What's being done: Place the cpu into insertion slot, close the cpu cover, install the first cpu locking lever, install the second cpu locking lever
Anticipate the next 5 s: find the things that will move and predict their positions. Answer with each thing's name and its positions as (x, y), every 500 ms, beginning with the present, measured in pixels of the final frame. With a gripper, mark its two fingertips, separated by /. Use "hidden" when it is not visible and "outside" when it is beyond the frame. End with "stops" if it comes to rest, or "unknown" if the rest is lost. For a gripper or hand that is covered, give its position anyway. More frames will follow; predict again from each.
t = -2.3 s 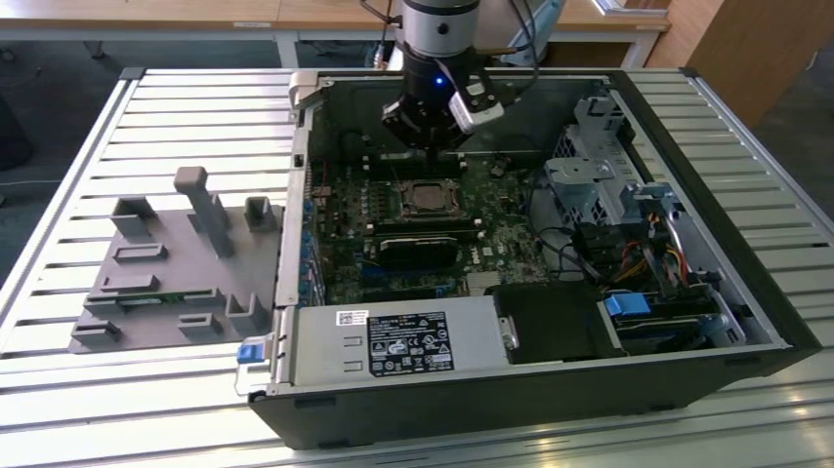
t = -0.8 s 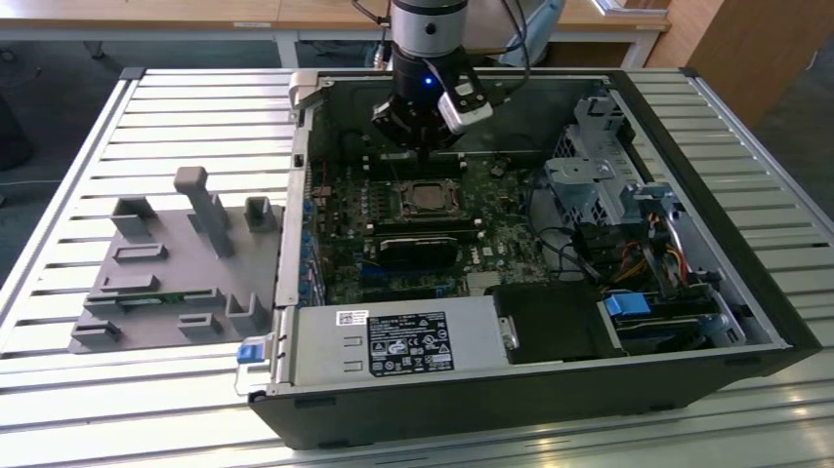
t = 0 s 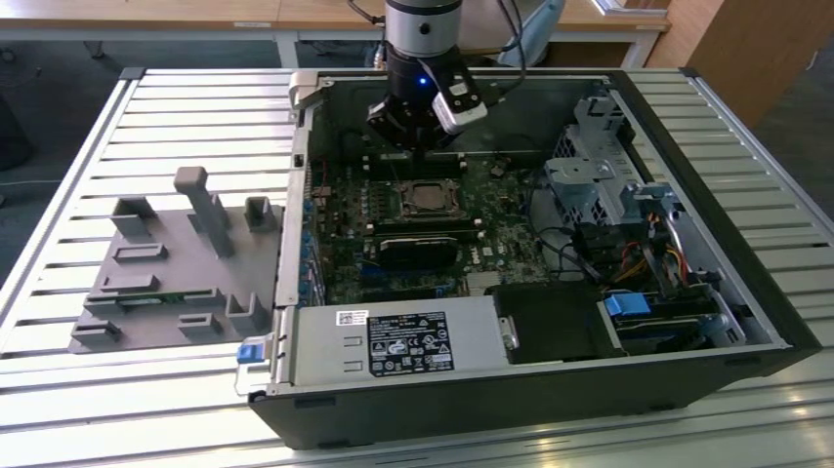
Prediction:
gripper: (422, 191)/(422, 191) (420, 191)/(419, 191) (417, 192)/(417, 192) (414, 192)/(414, 192) (411, 192)/(411, 192) (408, 193)/(408, 193) (406, 193)/(405, 193) stops

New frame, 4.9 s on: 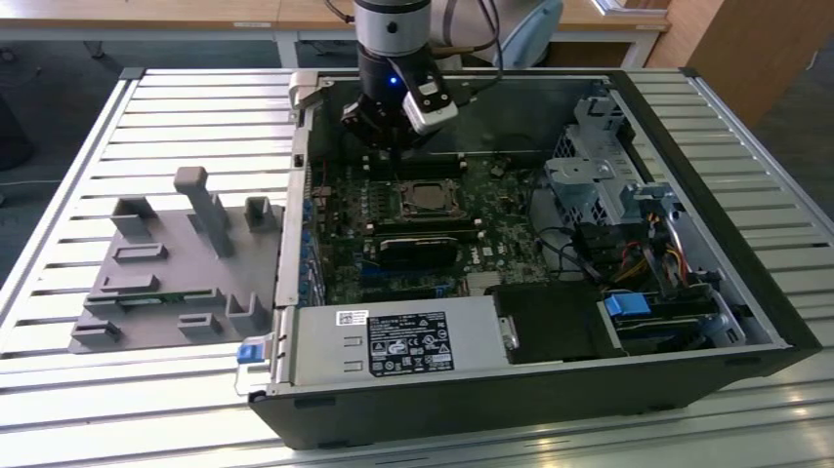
gripper: (399, 193)/(399, 193) (399, 193)/(399, 193) (398, 193)/(398, 193) (396, 193)/(396, 193) (394, 193)/(393, 193) (391, 193)/(390, 193) (387, 193)/(387, 193) (386, 191)/(386, 191) (384, 190)/(383, 190) stops

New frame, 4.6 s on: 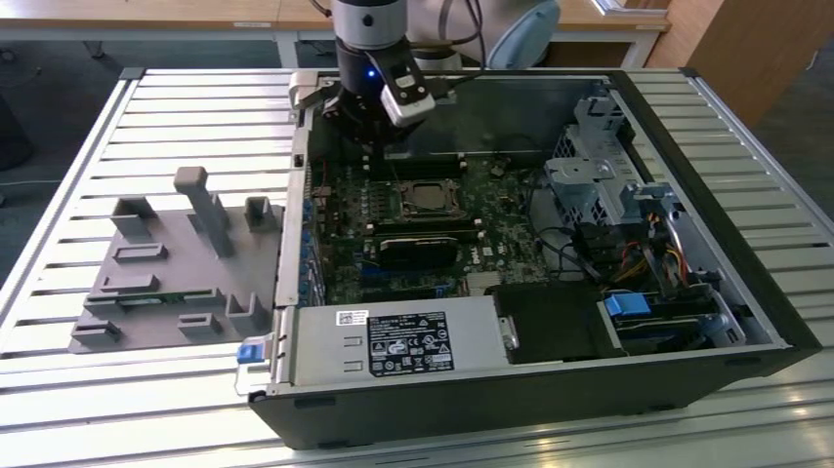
metal cpu locking lever: (395, 170) (395, 170) (396, 170) (397, 168) (399, 167) (402, 166) (412, 169) (422, 172) stops
gripper: (382, 188)/(382, 188) (382, 185)/(381, 185) (381, 184)/(381, 184) (384, 183)/(383, 183) (389, 183)/(389, 183) (399, 182)/(398, 182) (405, 181)/(405, 181) (407, 181)/(407, 181) stops

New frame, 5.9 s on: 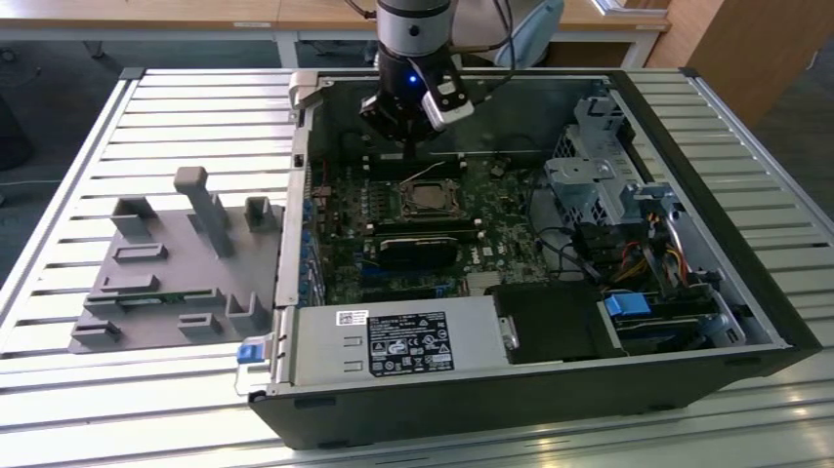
gripper: (412, 179)/(412, 179) (412, 181)/(412, 181) (414, 182)/(414, 182) (419, 183)/(419, 183) (423, 185)/(422, 185) (424, 187)/(423, 187) (426, 187)/(426, 187) (428, 187)/(428, 187) (431, 187)/(431, 187) stops

